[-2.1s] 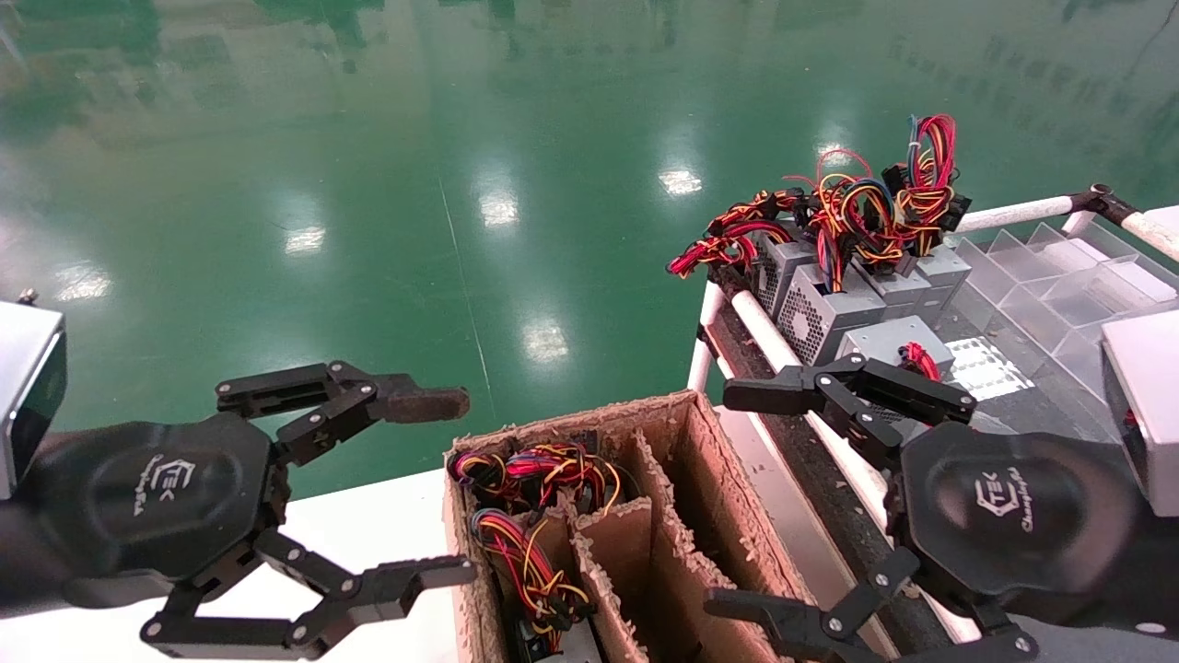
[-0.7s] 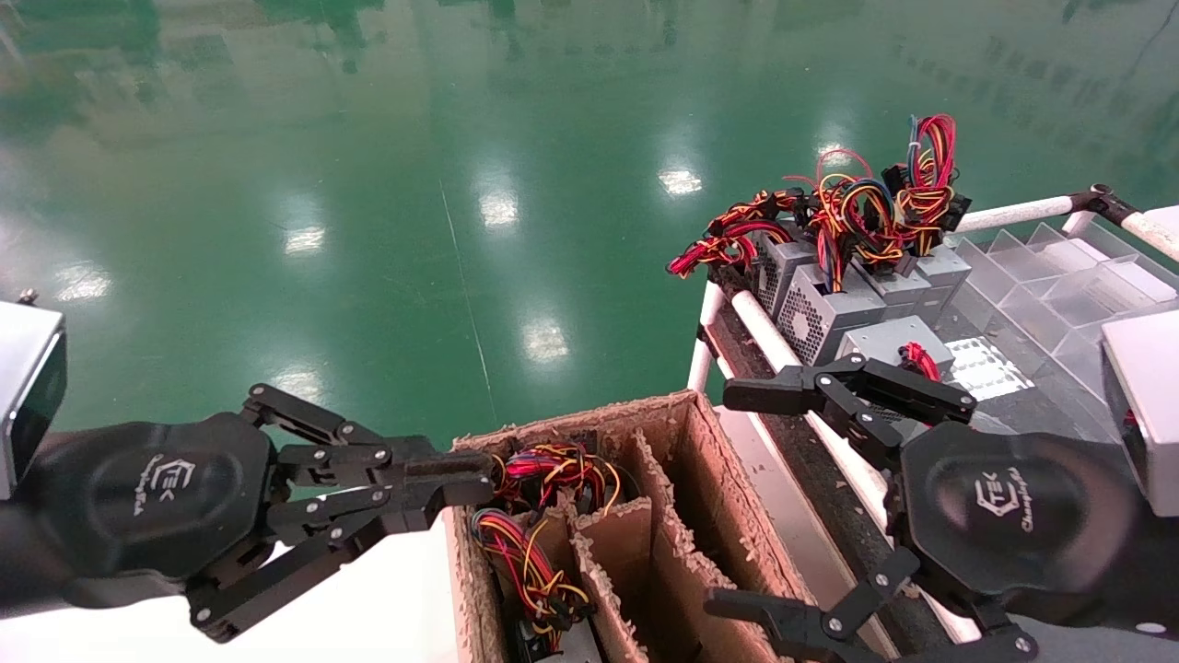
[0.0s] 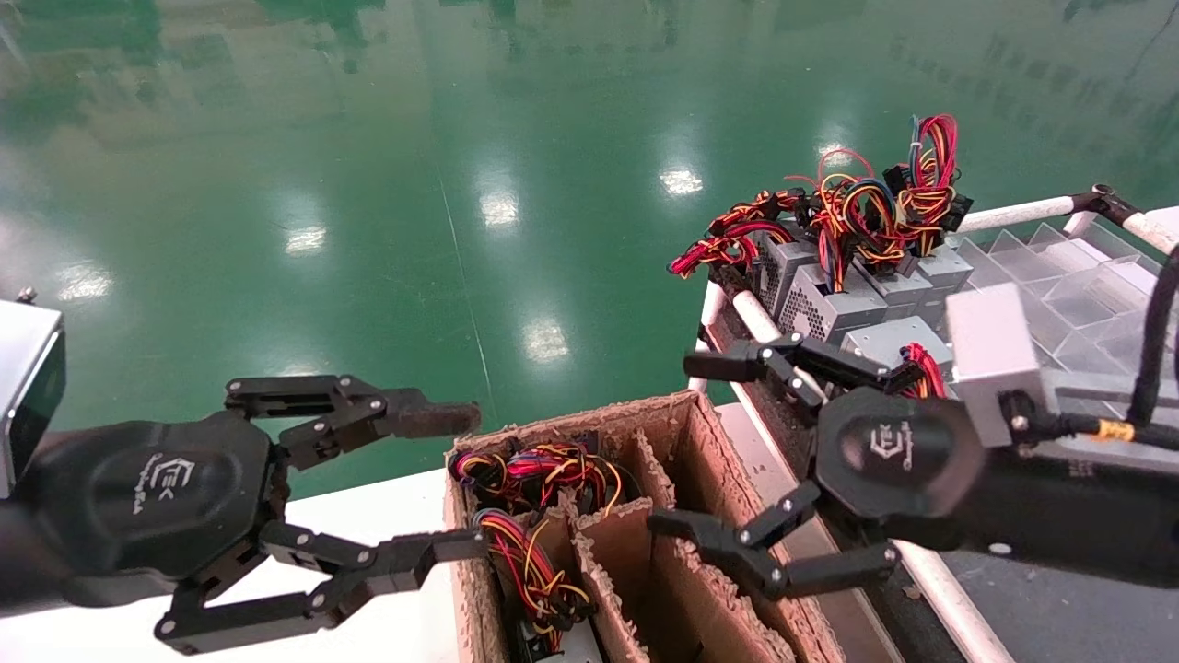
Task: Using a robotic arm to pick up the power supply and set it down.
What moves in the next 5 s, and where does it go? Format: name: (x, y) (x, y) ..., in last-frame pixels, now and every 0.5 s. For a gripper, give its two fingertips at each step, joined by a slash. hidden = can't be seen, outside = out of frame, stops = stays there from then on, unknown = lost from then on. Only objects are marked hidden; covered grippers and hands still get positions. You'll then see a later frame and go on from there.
grey power supply with coloured cables: (549, 637) (549, 637) (549, 637) (549, 637) (549, 637) (546, 639) (545, 640) (546, 641) (546, 633) (546, 577) (562, 451)
robot's left gripper: (349, 491)/(357, 418) (325, 532)/(343, 388) (308, 552)/(332, 376) stops
robot's right gripper: (636, 551)/(659, 417) (597, 571)/(623, 447) (512, 633)/(539, 523) (493, 640)/(519, 535) (466, 653)/(494, 550) (452, 651)/(479, 556) (442, 641)/(462, 573) (457, 620)/(466, 591) (456, 598)/(459, 589) (457, 490)/(460, 483) (497, 287)/(502, 279)

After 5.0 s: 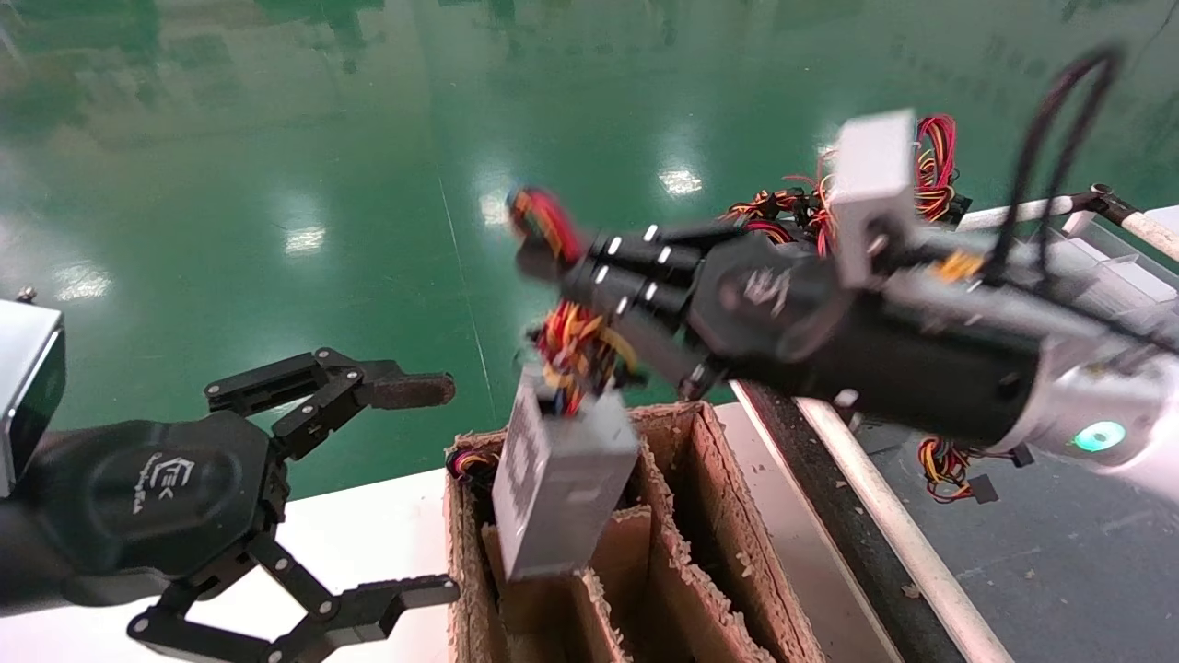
grey power supply with coloured cables: (562, 451) (765, 253) (1001, 199) (1115, 290) (1067, 371) (1002, 362) (966, 347) (930, 331) stops
robot's right gripper: (497, 287)/(502, 279) (733, 26)/(739, 18) outside outside (1102, 200)/(1109, 196) (1002, 221)/(1008, 217) (925, 214)/(930, 210) (881, 221)/(885, 217) (894, 236)/(906, 224) (912, 191)/(950, 159) (882, 183)/(939, 125)

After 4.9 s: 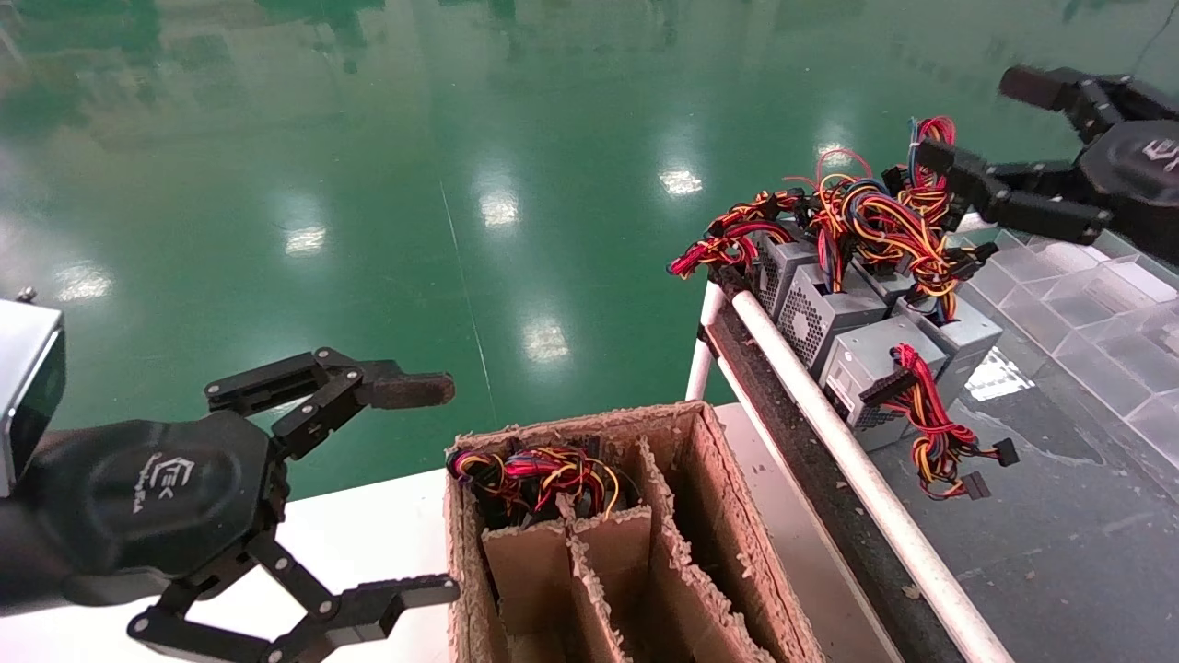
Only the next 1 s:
robot's right gripper: (893, 172)/(949, 119) (834, 237)/(887, 163) (770, 336)/(809, 241)

